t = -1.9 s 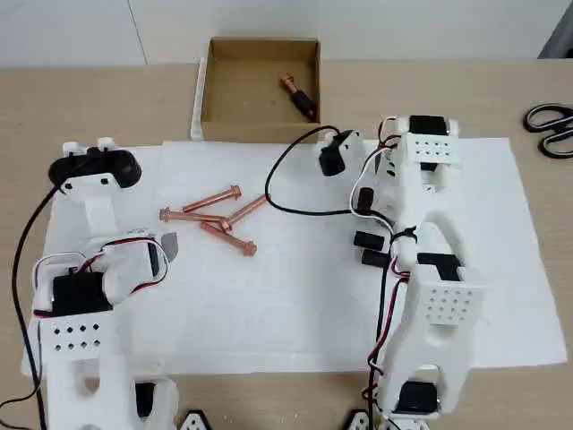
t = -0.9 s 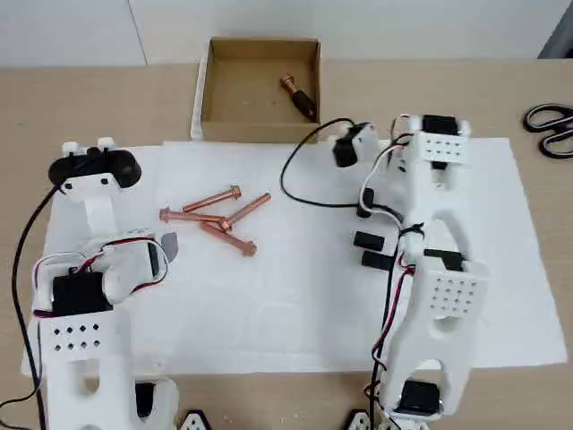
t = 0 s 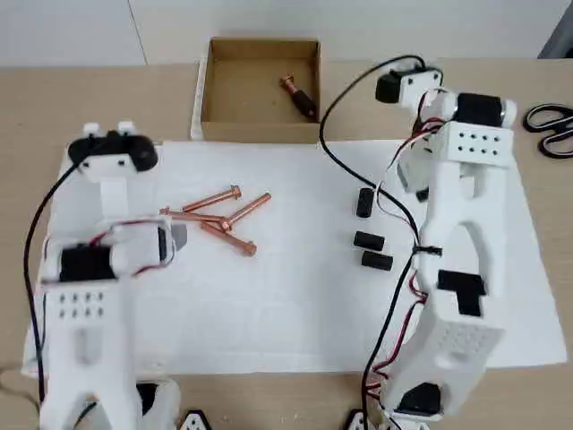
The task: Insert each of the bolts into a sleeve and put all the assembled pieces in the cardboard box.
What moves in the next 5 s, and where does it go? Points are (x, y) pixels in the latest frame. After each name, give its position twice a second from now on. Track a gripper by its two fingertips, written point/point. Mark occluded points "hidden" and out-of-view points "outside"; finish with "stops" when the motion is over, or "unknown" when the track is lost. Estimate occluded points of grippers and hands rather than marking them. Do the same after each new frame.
black sleeve: (424, 191) (357, 236) (322, 262) (321, 266) (321, 266) (337, 245) (352, 223) (364, 213) (373, 218) (381, 222) (381, 222)
left gripper: (177, 227)/(185, 226) (184, 222)/(191, 228) (184, 222)/(191, 228) (184, 222)/(191, 228) (184, 222)/(191, 228) (182, 217)/(190, 221) (181, 211)/(189, 214) (177, 211)/(189, 210) (168, 220)/(188, 207) (161, 227)/(188, 206) (162, 230)/(186, 207)
right gripper: (414, 193)/(433, 186) (347, 236)/(367, 230) (312, 264)/(331, 256) (312, 268)/(330, 260) (312, 268)/(330, 260) (327, 246)/(346, 239) (342, 224)/(361, 218) (355, 213)/(374, 207) (364, 218)/(383, 213) (371, 222)/(390, 217) (371, 222)/(390, 217)

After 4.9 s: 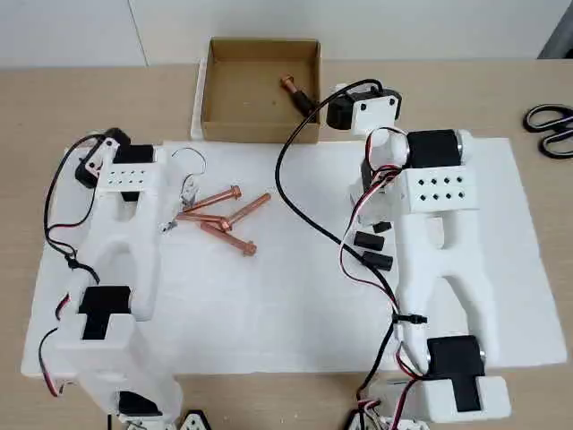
copper bolt: (192, 217) (192, 216) (190, 223) (181, 214) (184, 180) (200, 191) (203, 186) (230, 159) (268, 157) (298, 193) (297, 197)
copper bolt: (229, 238) (229, 238) (224, 253) (221, 262) (221, 262) (221, 262) (221, 262) (221, 262) (221, 262) hidden hidden
black sleeve: (381, 222) (381, 222) (381, 222) (381, 222) (382, 221) (399, 216) (383, 233) (333, 251) (322, 245) hidden hidden
left gripper: (163, 230)/(186, 207) (160, 230)/(183, 205) (165, 226)/(182, 210) (164, 207)/(177, 198) (175, 165)/(187, 161) (192, 164)/(205, 164) (194, 157)/(208, 157) (225, 149)/(241, 148) (260, 149)/(278, 146) (288, 185)/(309, 185) (287, 191)/(308, 191)
right gripper: (371, 222)/(390, 217) (371, 222)/(390, 217) (371, 222)/(390, 217) (371, 222)/(390, 217) (372, 221)/(392, 216) (389, 223)/(409, 216) (372, 237)/(393, 230) (323, 253)/(343, 245) (312, 247)/(331, 240) (300, 256)/(319, 248) (300, 257)/(319, 249)

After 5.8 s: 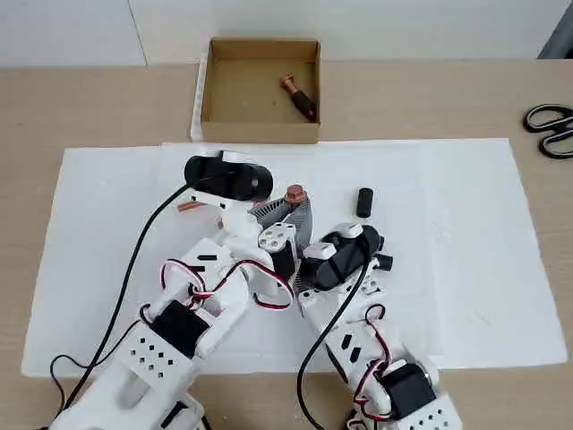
copper bolt: (295, 203) (298, 220) (302, 238) (304, 243) (305, 250) (305, 252) (307, 251) hidden hidden hidden hidden
left gripper: (286, 200)/(306, 199) (289, 217)/(309, 218) (293, 234)/(311, 237) (295, 239)/(313, 243) (292, 244)/(318, 265) (276, 245)/(311, 266) (228, 237)/(276, 244) (175, 234)/(228, 235) (129, 239)/(180, 238) (93, 244)/(142, 242) (94, 245)/(144, 244)
right gripper: (300, 257)/(319, 249) (300, 257)/(319, 249) (300, 257)/(319, 249) (300, 257)/(319, 249) (298, 258)/(317, 250) (298, 258)/(317, 250) (298, 258)/(318, 250) (308, 216)/(328, 208) (324, 146)/(344, 138) (328, 82)/(347, 75) (289, 59)/(309, 53)

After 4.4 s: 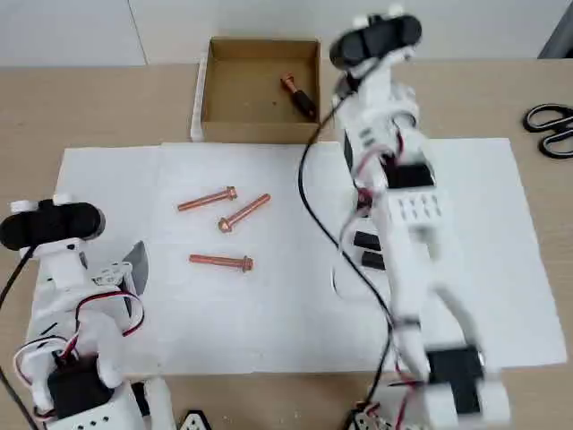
copper bolt: hidden hidden hidden hidden hidden (240, 105) (226, 108) (223, 108) stops
black sleeve: (346, 87) hidden hidden hidden (261, 93) (241, 108) (227, 111) (224, 111) stops
left gripper: (92, 244)/(141, 241) (94, 245)/(144, 244) (94, 245)/(144, 244) (94, 245)/(144, 244) (94, 245)/(144, 244) (94, 245)/(144, 244) (93, 246)/(143, 244) (92, 247)/(142, 246) (93, 250)/(142, 251) (91, 255)/(140, 260) (85, 261)/(133, 266)
right gripper: (337, 90)/(356, 82) (292, 54)/(312, 47) (278, 82)/(298, 76) (273, 89)/(309, 78) (271, 78)/(319, 63) (300, 54)/(349, 41) (361, 81)/(406, 76) (411, 155)/(453, 157) (436, 200)/(475, 207) (414, 204)/(452, 207) (374, 202)/(413, 199)

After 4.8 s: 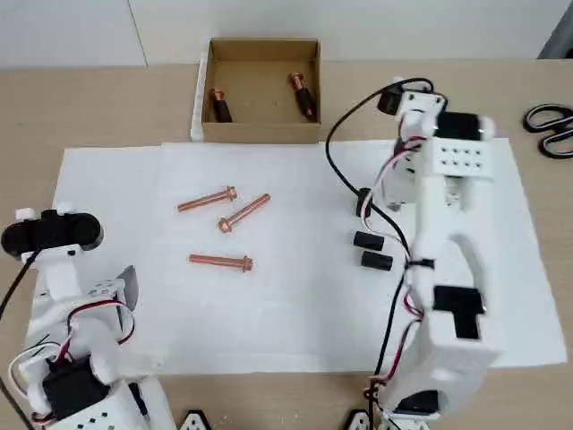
black sleeve: (364, 202) (364, 202) (364, 202) (364, 202) (368, 203) (375, 204) (392, 188) (393, 208) stops
left gripper: (85, 261)/(133, 265) (86, 262)/(133, 267) (86, 262)/(133, 267) (86, 262)/(133, 267) (86, 262)/(133, 267) (86, 262)/(133, 267) (72, 231)/(117, 236) (167, 193)/(201, 219) (185, 176)/(213, 201) (198, 182)/(221, 207) (206, 181)/(222, 199)
right gripper: (392, 207)/(430, 205) (347, 193)/(387, 189) (344, 202)/(383, 197) (342, 206)/(379, 202) (354, 205)/(379, 202) (365, 202)/(385, 202) (381, 186)/(402, 185) (379, 203)/(401, 199) (379, 211)/(401, 202) stops

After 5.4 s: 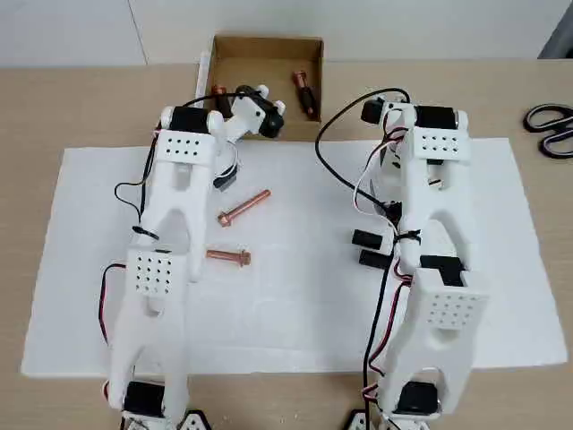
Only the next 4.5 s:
copper bolt: hidden (191, 139) (203, 153) (199, 167) (197, 176) (204, 169) (233, 170) (267, 173) (283, 177) (285, 180)
black sleeve: (394, 211) (394, 211) (393, 191) (382, 195) (371, 200) (360, 203) (341, 216) (319, 230) (308, 239) (305, 245)
left gripper: (212, 180)/(221, 190) (192, 125)/(205, 131) (197, 139)/(216, 143) (191, 157)/(210, 161) (187, 171)/(207, 173) (195, 164)/(215, 162) (224, 165)/(244, 165) (258, 169)/(279, 170) (274, 172)/(294, 174) (276, 176)/(296, 176)
right gripper: (379, 211)/(401, 202) (379, 211)/(401, 202) (381, 189)/(403, 186) (371, 199)/(392, 194) (360, 207)/(382, 200) (349, 210)/(370, 202) (329, 220)/(351, 213) (306, 233)/(329, 225) (295, 243)/(318, 234) (293, 251)/(314, 239)

